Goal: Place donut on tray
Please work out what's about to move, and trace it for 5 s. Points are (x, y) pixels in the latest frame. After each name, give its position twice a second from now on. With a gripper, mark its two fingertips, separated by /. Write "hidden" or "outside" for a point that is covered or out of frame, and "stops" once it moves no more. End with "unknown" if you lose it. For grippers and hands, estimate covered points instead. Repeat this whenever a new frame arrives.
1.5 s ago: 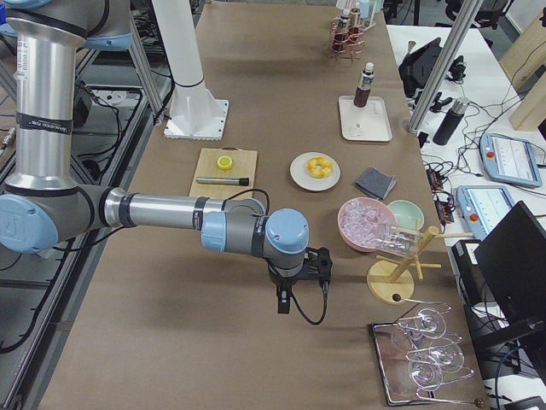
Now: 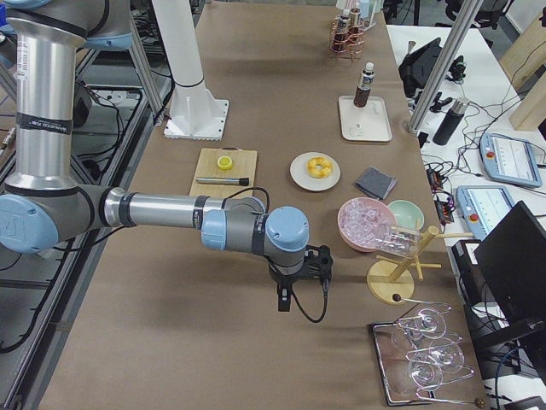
black robot gripper: (284, 311)/(285, 305) (282, 311)/(282, 305) (279, 310)/(280, 304) (278, 309)/(279, 303) (277, 308)/(278, 302) (287, 290)/(289, 284) (308, 254)/(310, 249) (309, 230)/(311, 226) (308, 208)/(310, 204) (308, 194)/(310, 190) (310, 189)/(312, 185)

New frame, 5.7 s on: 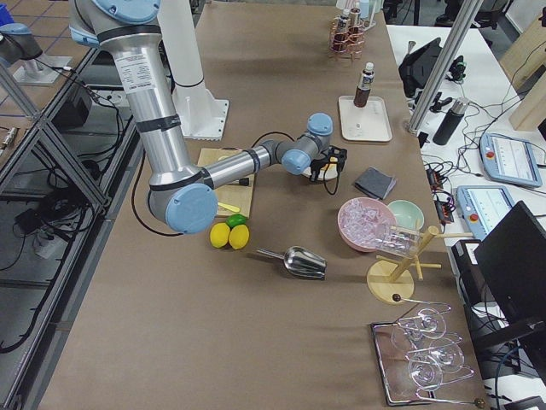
yellow glazed donut: (319, 167) (341, 145) (362, 124) (371, 116) stops
round white plate: (315, 171) (336, 148) (357, 126) (365, 116) stops
black robot gripper: (312, 181)/(315, 177) (329, 158)/(329, 154) (346, 135)/(344, 130) (351, 124)/(348, 120) (348, 123)/(346, 119) (342, 129)/(339, 125) (333, 143)/(329, 138) (323, 156)/(318, 151) (314, 195)/(311, 190) (305, 246)/(307, 241) (301, 276)/(302, 271)

